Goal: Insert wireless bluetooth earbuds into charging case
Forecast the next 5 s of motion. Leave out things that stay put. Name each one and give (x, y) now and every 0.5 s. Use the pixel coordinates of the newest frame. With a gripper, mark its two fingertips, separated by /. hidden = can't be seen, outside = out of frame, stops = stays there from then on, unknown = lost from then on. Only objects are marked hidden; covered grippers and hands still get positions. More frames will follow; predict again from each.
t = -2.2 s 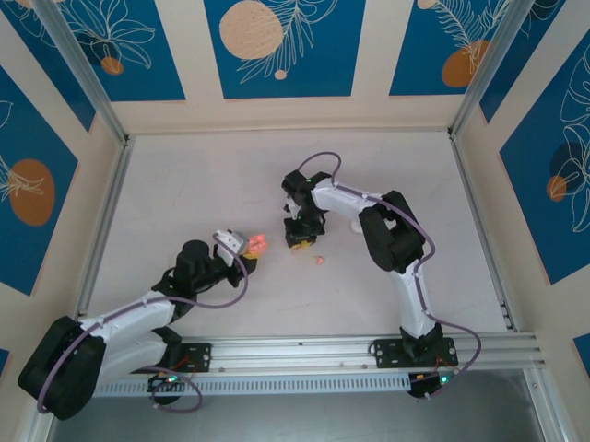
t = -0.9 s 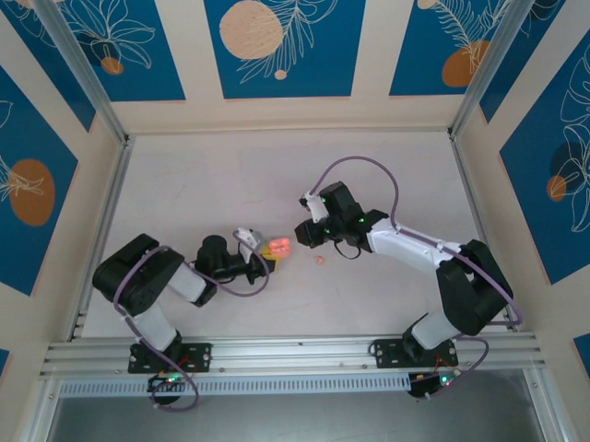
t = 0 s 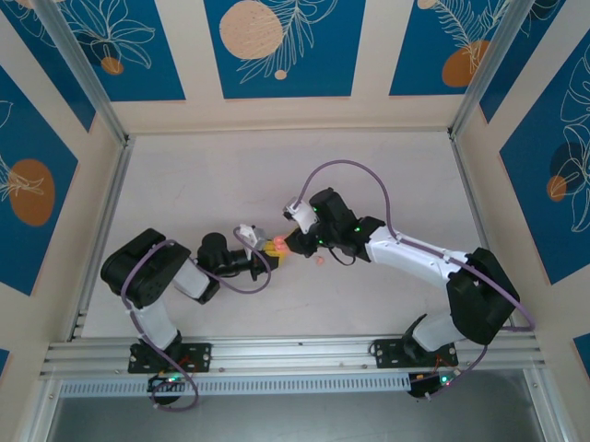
pink earbud charging case: (281, 244) (279, 241) (277, 237) (275, 234) (276, 232) stops
robot's left gripper: (283, 247)/(285, 252) (283, 245)/(285, 250) (279, 242)/(281, 246) (275, 237)/(279, 242) (274, 234)/(278, 239) stops
robot's right gripper: (292, 235)/(296, 231) (289, 235)/(293, 231) (288, 231)/(292, 228) (290, 225)/(295, 224) (289, 225)/(294, 225) (291, 228)/(296, 229) (290, 228)/(295, 229) (286, 227)/(291, 228) (283, 227)/(288, 229) (279, 227)/(287, 230) (278, 225)/(286, 228)

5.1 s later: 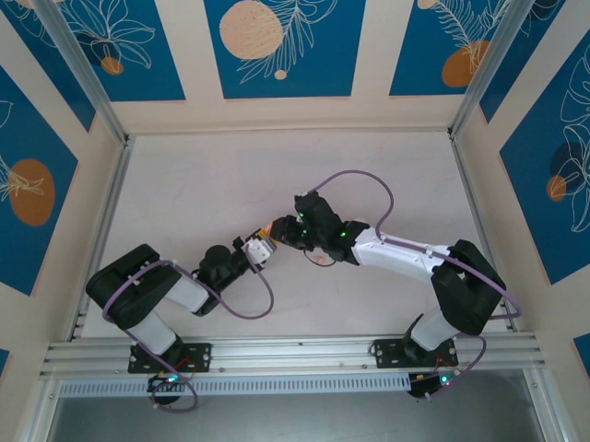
robot's left gripper: (271, 232)/(276, 237) (274, 233)/(278, 239) (279, 236)/(283, 241) stops
robot's right gripper: (278, 225)/(286, 228) (280, 225)/(289, 229) (287, 222)/(295, 226) (295, 221)/(300, 223) (294, 231)/(297, 232) (289, 232)/(292, 232) (290, 233)/(295, 234) (294, 227)/(298, 229) (288, 233)/(291, 234) (293, 232)/(298, 234) (326, 240)/(334, 243)

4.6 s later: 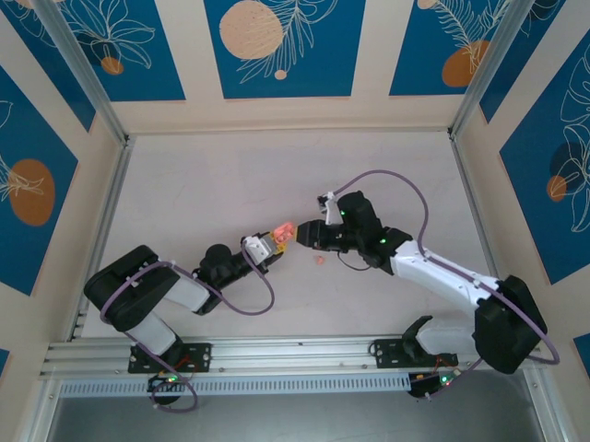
pink earbud charging case: (283, 233) (282, 236) (279, 236) (277, 237) (276, 237) (275, 237) (275, 237) (274, 237) (272, 237) stops
small pink earbud: (283, 234) (282, 236) (279, 237) (277, 238) (276, 238) (275, 238) (275, 238) (274, 238) (272, 238) stops
robot's left gripper: (282, 237)/(285, 242) (280, 240)/(284, 245) (277, 240)/(281, 245) (274, 240)/(278, 245) (273, 240)/(277, 245) (273, 240)/(277, 245) (273, 240)/(277, 245) (272, 241)/(276, 246) (270, 240)/(274, 245) stops
robot's right gripper: (300, 228)/(306, 230) (327, 249)/(337, 253) (317, 243)/(329, 245) (310, 248)/(322, 249) (307, 260)/(317, 259) (310, 259)/(319, 258) (317, 259)/(331, 261) (317, 266)/(330, 268) (310, 253)/(324, 255) (307, 266)/(321, 268) (307, 250)/(320, 252)

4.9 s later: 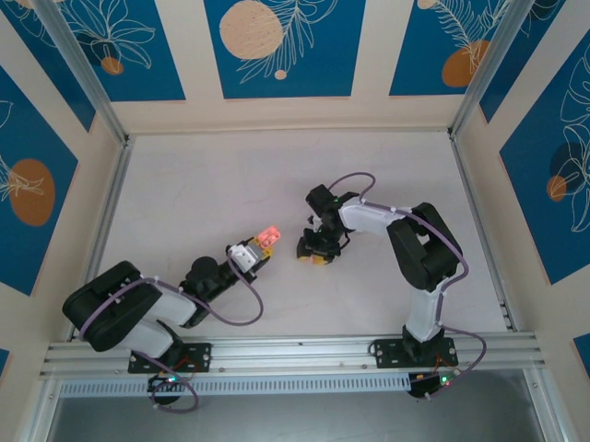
pink earbud charging case: (268, 237) (267, 236) (266, 236) (265, 236) (264, 236) (263, 238) (263, 239) (270, 245) (280, 245) (284, 242) (285, 240)
small pink earbud: (268, 238) (267, 237) (266, 237) (265, 237) (264, 237) (263, 238) (262, 239) (269, 244) (278, 244) (282, 241) (283, 239)
robot's left gripper: (266, 240)/(271, 245) (265, 239)/(270, 244) (264, 240)/(269, 245) (263, 240)/(267, 245) (261, 239)/(265, 244) (259, 241)/(264, 246) (259, 242)/(264, 247) (266, 253)/(270, 258) (276, 250)/(280, 255) (282, 247)/(285, 252) (282, 246)/(286, 251)
robot's right gripper: (308, 257)/(321, 259) (303, 241)/(315, 244) (308, 254)/(320, 258) (308, 258)/(320, 261) (306, 253)/(318, 255) (308, 254)/(318, 255) (310, 254)/(318, 255) (314, 250)/(320, 251) (314, 238)/(320, 239) (306, 230)/(312, 231) (301, 230)/(307, 231)

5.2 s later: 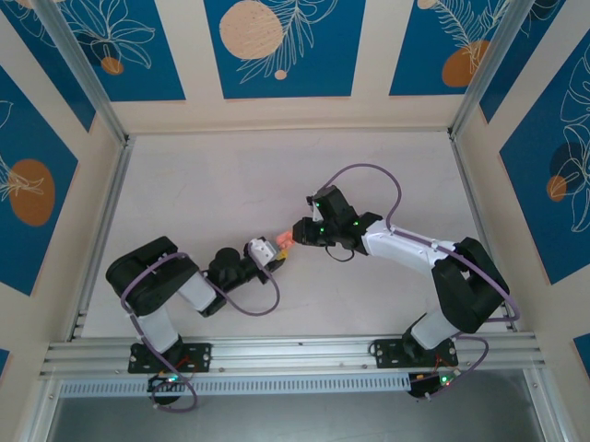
pink earbud charging case: (285, 239) (284, 236) (284, 234) (283, 232) (284, 229) (284, 226) (282, 225) (276, 223) (266, 222) stops
small pink earbud: (283, 239) (282, 235) (282, 233) (281, 231) (282, 228) (282, 225) (280, 224) (274, 222) (265, 221) stops
small pink earbud: hidden hidden hidden hidden hidden (296, 237) (305, 267) (320, 291) stops
robot's left gripper: (283, 245)/(286, 250) (283, 241)/(287, 245) (284, 239)/(287, 243) (284, 237)/(287, 241) (284, 235)/(288, 240) (285, 232)/(289, 237) (288, 233)/(291, 239) (275, 228)/(280, 232) (266, 227)/(271, 231) (265, 229)/(270, 233) (261, 231)/(266, 234)
robot's right gripper: (301, 229)/(307, 230) (300, 229)/(306, 230) (295, 227)/(305, 228) (297, 223)/(309, 225) (297, 221)/(312, 223) (318, 211)/(331, 210) (319, 217)/(327, 215) (325, 226)/(335, 227) (333, 262)/(347, 264) (330, 291)/(345, 294) (318, 283)/(331, 286)

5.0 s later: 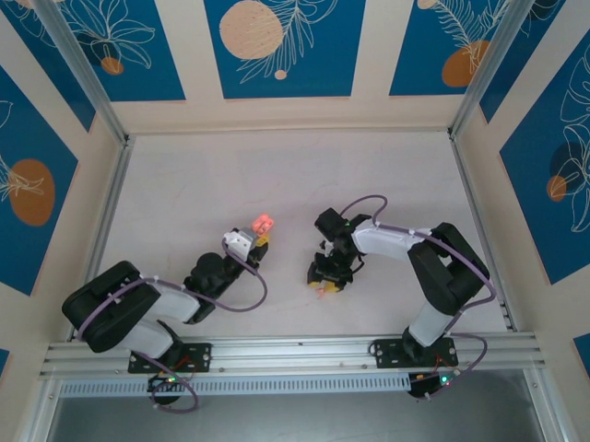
pink earbud charging case: (263, 225) (261, 226) (259, 227) (259, 227) (260, 228) (266, 232) (281, 235) (292, 236) (294, 236) stops
small pink earbud: (261, 224) (259, 225) (257, 226) (257, 226) (258, 227) (264, 231) (279, 234) (290, 235) (292, 234) stops
small pink earbud: (321, 293) (319, 291) (319, 291) (320, 292) (321, 291) (322, 285) hidden hidden hidden hidden (301, 234)
robot's left gripper: (261, 231)/(267, 234) (260, 232)/(265, 236) (258, 232)/(263, 236) (257, 233)/(263, 237) (257, 233)/(263, 237) (261, 238)/(266, 242) (277, 243)/(281, 247) (292, 242)/(296, 247) (295, 242)/(299, 247) stops
robot's right gripper: (319, 283)/(331, 286) (319, 279)/(333, 279) (320, 286)/(334, 281) (317, 288)/(329, 282) (321, 286)/(328, 282) (322, 283)/(329, 281) (324, 250)/(332, 249) (316, 224)/(323, 223) (309, 219)/(315, 217) stops

